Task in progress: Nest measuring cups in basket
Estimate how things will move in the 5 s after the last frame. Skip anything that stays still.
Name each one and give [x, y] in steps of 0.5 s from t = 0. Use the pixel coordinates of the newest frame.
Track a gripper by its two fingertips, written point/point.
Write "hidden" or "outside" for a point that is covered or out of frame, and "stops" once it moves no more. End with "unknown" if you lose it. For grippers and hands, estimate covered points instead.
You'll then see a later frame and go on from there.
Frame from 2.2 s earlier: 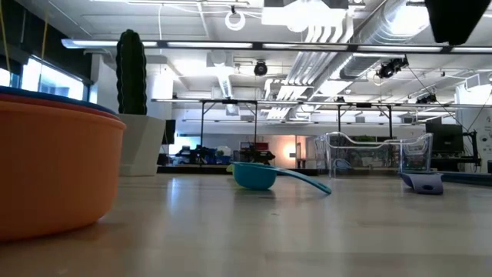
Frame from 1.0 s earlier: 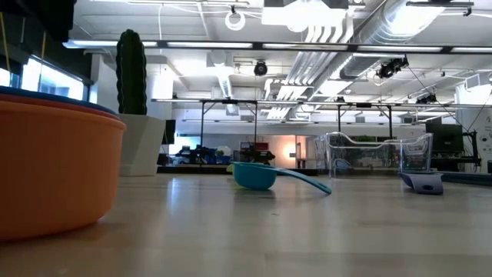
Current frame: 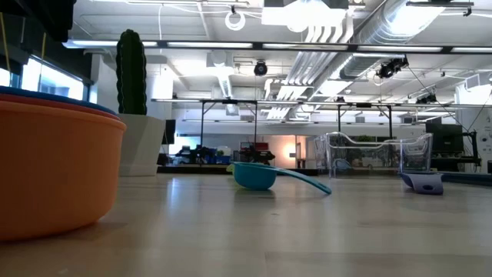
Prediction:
yellow measuring cup: hidden hidden hidden hidden [371, 93] [314, 130] [283, 157] [288, 170] [283, 178] [277, 178] [277, 178]
robot's left gripper: [64, 39]/[66, 29] [63, 39]/[65, 29] [57, 37]/[60, 27] [51, 36]/[53, 25] [72, 45]/[73, 35] [57, 49]/[57, 41] [58, 30]/[59, 21] [60, 29]/[60, 20] [60, 29]/[60, 20] [64, 30]/[65, 22] [119, 18]/[124, 8]
robot's right gripper: outside outside outside outside [303, 41]/[303, 41] [234, 90]/[234, 90] [250, 155]/[250, 155] [251, 163]/[255, 165] [254, 153]/[268, 163] [251, 126]/[264, 137] [269, 31]/[278, 45]

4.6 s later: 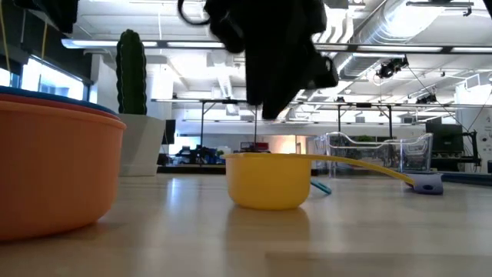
yellow measuring cup: [277, 178] [277, 178] [277, 178] [277, 178] [277, 178] [277, 178] [277, 178] [277, 178] [273, 178] [258, 175] [250, 151]
robot's left gripper: [71, 31]/[74, 23] [131, 19]/[136, 9] [198, 22]/[203, 12] [232, 61]/[238, 53] [247, 106]/[254, 97] [255, 131]/[263, 123] [254, 135]/[268, 119] [250, 153]/[265, 139] [245, 168]/[259, 157] [243, 178]/[252, 172] [244, 173]/[245, 172]
robot's right gripper: [255, 104]/[267, 117] [272, 19]/[281, 32] outside/[286, 2] outside/[294, 11] [291, 7]/[299, 17] stops

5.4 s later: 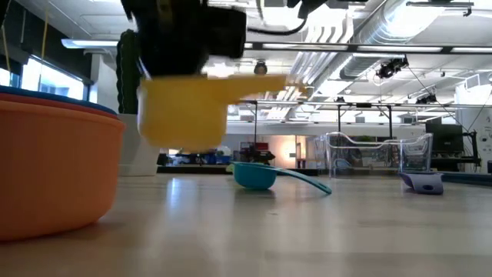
yellow measuring cup: [192, 109] [110, 50] [44, 12] [42, 45] [46, 46] [48, 55] [45, 75] [49, 96] [45, 128] [45, 135] [45, 135]
robot's left gripper: [197, 131]/[197, 131] [142, 16]/[141, 15] outside [100, 56]/[98, 56] [115, 54]/[113, 54] [112, 55]/[110, 55] [112, 86]/[110, 86] [127, 88]/[102, 89] [118, 78]/[94, 76] [80, 72]/[61, 67] [62, 65]/[46, 58]
robot's right gripper: [291, 10]/[299, 19] [275, 3]/[285, 13] [274, 3]/[286, 14] [270, 17]/[282, 27] [269, 18]/[282, 27] [269, 18]/[282, 27] [270, 17]/[282, 27] [271, 18]/[283, 28] [272, 19]/[284, 28] [272, 24]/[283, 33] [268, 50]/[278, 56]

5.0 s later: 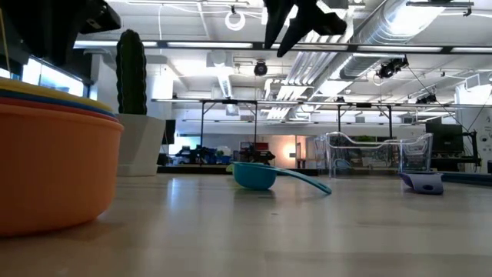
green measuring cup: [246, 172] [246, 172] [246, 172] [246, 172] [246, 172] [243, 172] [240, 172] [223, 147] [187, 98] [136, 34] [85, 5]
robot's left gripper: [62, 65]/[46, 58] [22, 89]/[13, 85] [50, 67]/[49, 60] [64, 63]/[64, 57] [70, 60]/[69, 54] [70, 60]/[68, 55] [70, 60]/[67, 55] [61, 59]/[59, 54] [50, 59]/[50, 52] [31, 55]/[34, 48] [37, 56]/[41, 49]
robot's right gripper: [268, 50]/[278, 56] [267, 72]/[280, 78] [264, 105]/[277, 109] [250, 135]/[264, 138] [252, 163]/[267, 164] [257, 168]/[264, 169] [259, 169]/[260, 169] [243, 146]/[243, 146] [203, 95]/[203, 95] [152, 42]/[152, 42] outside

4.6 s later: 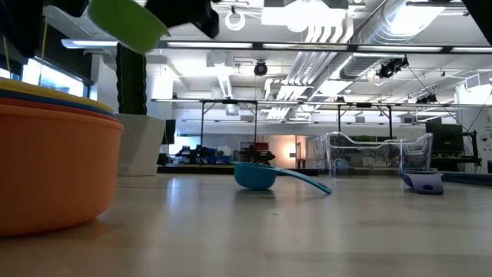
green measuring cup: [125, 21] [75, 2] [64, 32] [52, 63] [46, 98] [44, 122] [44, 122] [44, 122] [44, 122] [43, 123] [39, 126]
robot's left gripper: [31, 55]/[34, 48] [38, 57]/[42, 49] [39, 56]/[43, 49] [38, 56]/[43, 49] [38, 56]/[43, 49] [26, 36]/[26, 24] outside outside outside outside outside
robot's right gripper: [142, 28]/[142, 28] outside [55, 22]/[55, 22] [68, 66]/[68, 67] [67, 64]/[70, 69] [66, 36]/[75, 49] outside/[63, 5] outside [23, 71]/[68, 99] [29, 128]/[66, 148] [11, 121]/[48, 142]

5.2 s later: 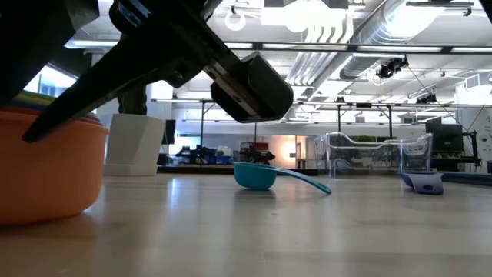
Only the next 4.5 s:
teal measuring cup: [264, 176] [264, 176] [264, 176] [264, 176] [264, 176] [264, 176] [263, 176] [261, 176] [243, 157] [203, 108]
robot's left gripper: outside outside outside outside outside [17, 24]/[7, 10] [20, 27]/[10, 15] [27, 28]/[16, 16] [20, 35]/[7, 25] [16, 49]/outside
robot's right gripper: outside/[25, 128] [44, 124]/[79, 143] [118, 124]/[146, 139] [209, 117]/[227, 123] [213, 131]/[225, 135] [235, 141]/[246, 142] [231, 158]/[248, 159] [231, 170]/[240, 170] [234, 175]/[235, 175] [178, 95]/[179, 95]

